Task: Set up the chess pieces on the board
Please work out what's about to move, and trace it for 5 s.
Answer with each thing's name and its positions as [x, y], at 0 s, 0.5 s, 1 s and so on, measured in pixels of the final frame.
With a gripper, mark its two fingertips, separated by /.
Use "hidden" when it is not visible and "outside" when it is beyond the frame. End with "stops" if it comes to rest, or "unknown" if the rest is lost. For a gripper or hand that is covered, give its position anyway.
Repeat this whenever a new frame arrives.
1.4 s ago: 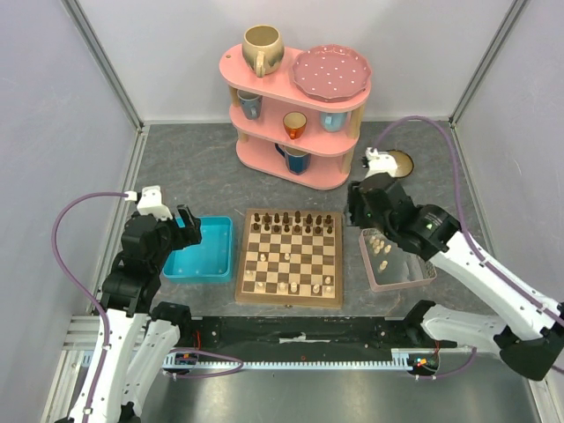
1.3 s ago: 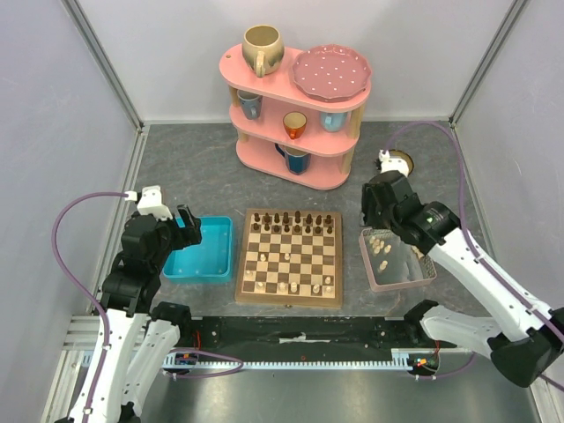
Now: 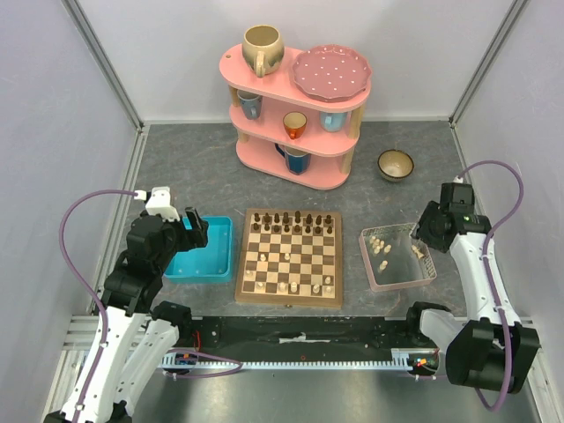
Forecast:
white chess bishop: [373, 240] [373, 240] [373, 240] [373, 240] [373, 240] [372, 240] [372, 239] [376, 232] [382, 224] hidden hidden
robot's right gripper: [413, 236]/[426, 243] [392, 237]/[405, 241] [372, 234]/[381, 236] [372, 237]/[379, 237] [373, 239]/[380, 239] [374, 240]/[379, 240] [376, 240]/[378, 241] [381, 234]/[382, 234] [378, 220]/[379, 220] [317, 258]/[318, 258] [302, 278]/[303, 277]

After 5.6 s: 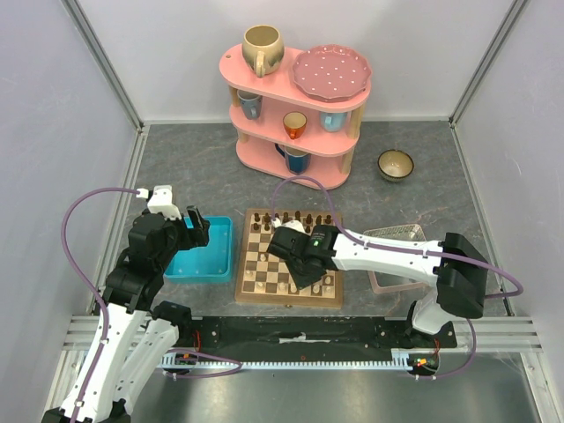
robot's right gripper: [302, 285]/[303, 284] [306, 288]/[307, 288] [305, 287]/[306, 287] [302, 288]/[309, 285] [312, 267]/[321, 264] [380, 244]/[397, 250] [406, 243]/[418, 257] [420, 242]/[430, 259] [417, 249]/[425, 262] [415, 252]/[421, 262] [415, 258]/[420, 264]

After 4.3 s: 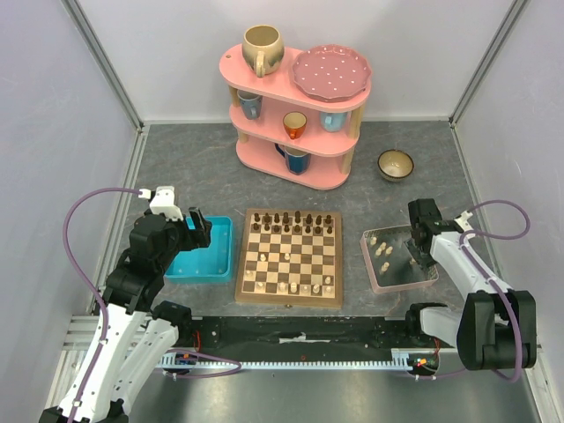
white chess bishop: [418, 260] [417, 260] [417, 260] [417, 260] hidden hidden hidden [276, 230] [255, 238] [250, 235] hidden
robot's left gripper: [183, 224]/[210, 223] [182, 224]/[210, 223] [182, 224]/[209, 223] [182, 224]/[209, 223] [182, 224]/[209, 223] [183, 223]/[210, 222] [214, 204]/[235, 207] [237, 219]/[248, 220] [250, 223]/[259, 222] [254, 222]/[260, 221] [254, 218]/[257, 217]
robot's right gripper: [415, 252]/[422, 263] [415, 256]/[420, 263] [417, 257]/[420, 262] [418, 258]/[420, 260] [408, 253]/[410, 255] [410, 227]/[412, 229] [330, 201]/[333, 201] [274, 235]/[276, 233] [252, 244]/[254, 242] [247, 235]/[249, 233] [245, 229]/[247, 226]

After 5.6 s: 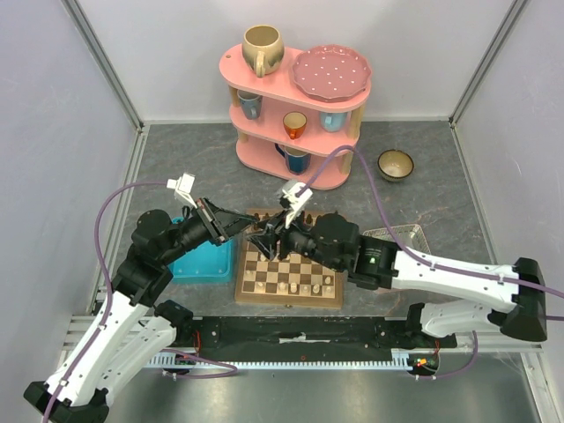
white chess bishop: [252, 228] [247, 226] [246, 224] [244, 224] [243, 225] [243, 224] [242, 224] [244, 223] [247, 219] [309, 192] [307, 207]
robot's left gripper: [254, 218]/[255, 218] [250, 207]/[250, 207] [246, 205]/[246, 205] [246, 207]/[246, 206] [246, 209]/[245, 208] [245, 210]/[244, 209] [245, 209]/[244, 209] [245, 209]/[244, 209] [248, 213]/[240, 207] [232, 205]/[249, 203] [198, 216]/[220, 213]
robot's right gripper: [247, 234]/[257, 223] [266, 233]/[274, 225] [244, 233]/[250, 226] [247, 228]/[252, 224] [245, 225]/[248, 223] [240, 224]/[244, 221] [240, 224]/[244, 222] [239, 226]/[241, 224] [246, 223]/[247, 223] [324, 177]/[326, 177] [291, 229]/[293, 228]

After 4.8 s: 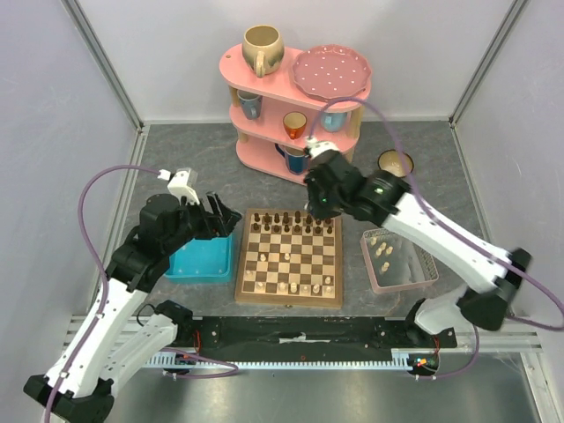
white chess bishop: [307, 207] hidden hidden [272, 279] [273, 284] stops
robot's left gripper: [216, 215]/[239, 214] [191, 222]/[214, 217] [175, 221]/[199, 215] stops
robot's right gripper: [310, 210]/[312, 210] [269, 254]/[270, 253] [267, 271]/[268, 270] [274, 280]/[275, 279] [273, 286]/[274, 285] stops

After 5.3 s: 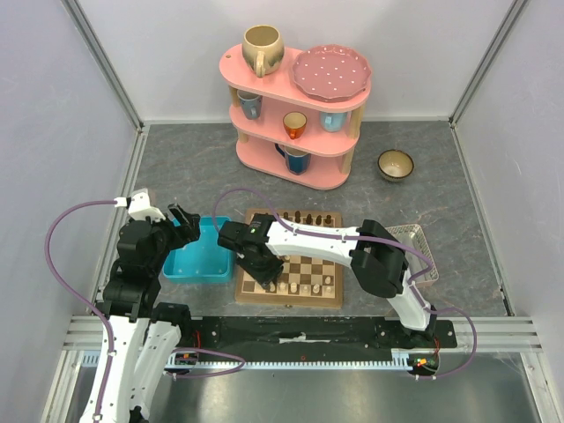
white chess pawn: hidden hidden [385, 267] [385, 267] [385, 267] [385, 267] [386, 267] [386, 263] [376, 243] [323, 260] [317, 272]
robot's right gripper: [268, 288]/[273, 283] [271, 272]/[277, 267] [367, 229]/[375, 230] [381, 257]/[390, 258] [383, 258]/[390, 259] [381, 261]/[388, 262] [384, 262]/[386, 263] [390, 257]/[390, 257] [374, 236]/[374, 236] [323, 262]/[323, 262] [315, 271]/[315, 271]

